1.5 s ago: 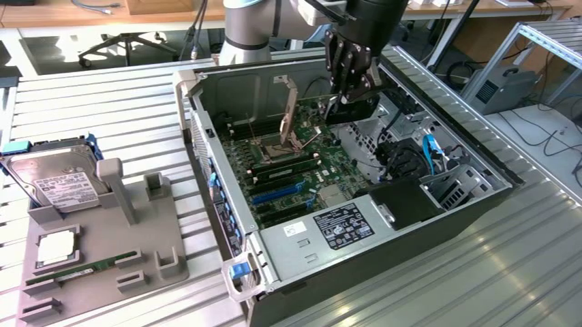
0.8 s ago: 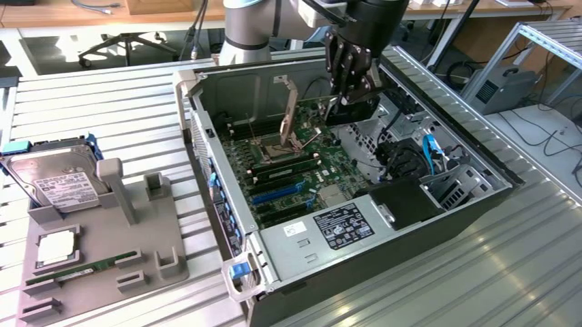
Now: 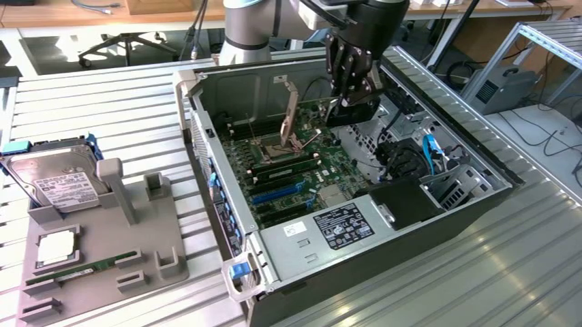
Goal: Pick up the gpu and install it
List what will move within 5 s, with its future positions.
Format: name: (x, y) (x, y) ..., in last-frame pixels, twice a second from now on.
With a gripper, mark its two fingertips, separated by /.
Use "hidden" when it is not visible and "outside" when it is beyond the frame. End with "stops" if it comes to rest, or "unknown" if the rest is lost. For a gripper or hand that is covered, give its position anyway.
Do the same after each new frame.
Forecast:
green graphics card with metal bracket: (323, 117) (323, 119) (323, 121) (324, 122) (324, 125) (324, 129) (325, 132) stops
gripper: (335, 104)/(340, 111) (335, 105)/(340, 112) (336, 107)/(340, 114) (336, 110)/(341, 118) (337, 114)/(342, 121) (338, 116)/(342, 124) (337, 120)/(342, 128) stops

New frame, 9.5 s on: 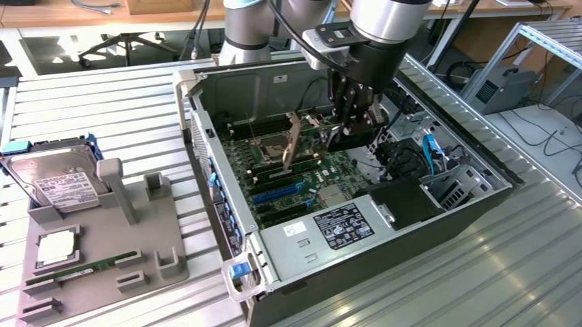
green graphics card with metal bracket: (324, 142) (323, 142) (321, 143) (320, 144) (319, 144) (318, 146) (318, 147) (317, 149) stops
gripper: (336, 130)/(341, 138) (336, 130)/(340, 138) (335, 130)/(340, 138) (334, 131)/(339, 139) (332, 133)/(337, 140) (331, 135)/(336, 143) (330, 137)/(335, 145) stops

